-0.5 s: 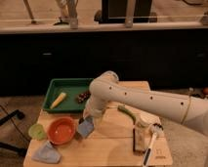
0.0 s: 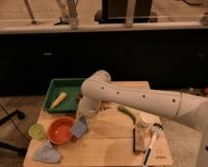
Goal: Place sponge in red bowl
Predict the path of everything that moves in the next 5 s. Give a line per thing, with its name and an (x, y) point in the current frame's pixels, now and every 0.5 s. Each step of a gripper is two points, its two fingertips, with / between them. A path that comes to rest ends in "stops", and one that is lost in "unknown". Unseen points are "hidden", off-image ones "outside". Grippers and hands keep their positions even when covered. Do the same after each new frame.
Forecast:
blue sponge: (79, 128) (76, 127) (72, 127) (69, 126) (66, 125) (62, 125) (59, 124) (58, 124) (58, 123) (58, 122) (57, 125)
robot's right gripper: (82, 123)/(81, 122) (76, 123)/(75, 122) (68, 123)/(66, 122) (62, 123)/(61, 123) (61, 122)/(60, 121) (60, 121)/(58, 121) (60, 120)/(59, 119) (60, 119)/(59, 118) (61, 118)/(59, 118) (60, 118)/(59, 118) (59, 122)/(57, 121)

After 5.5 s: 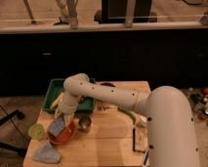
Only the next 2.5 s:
blue sponge: (57, 126) (56, 127) (56, 127) (55, 127) (58, 129) (60, 132)
robot's right gripper: (59, 123)/(58, 122) (58, 123)/(57, 123) (58, 124)/(57, 123) (62, 128)/(52, 120) (67, 130)/(49, 116) (67, 130)/(49, 116)

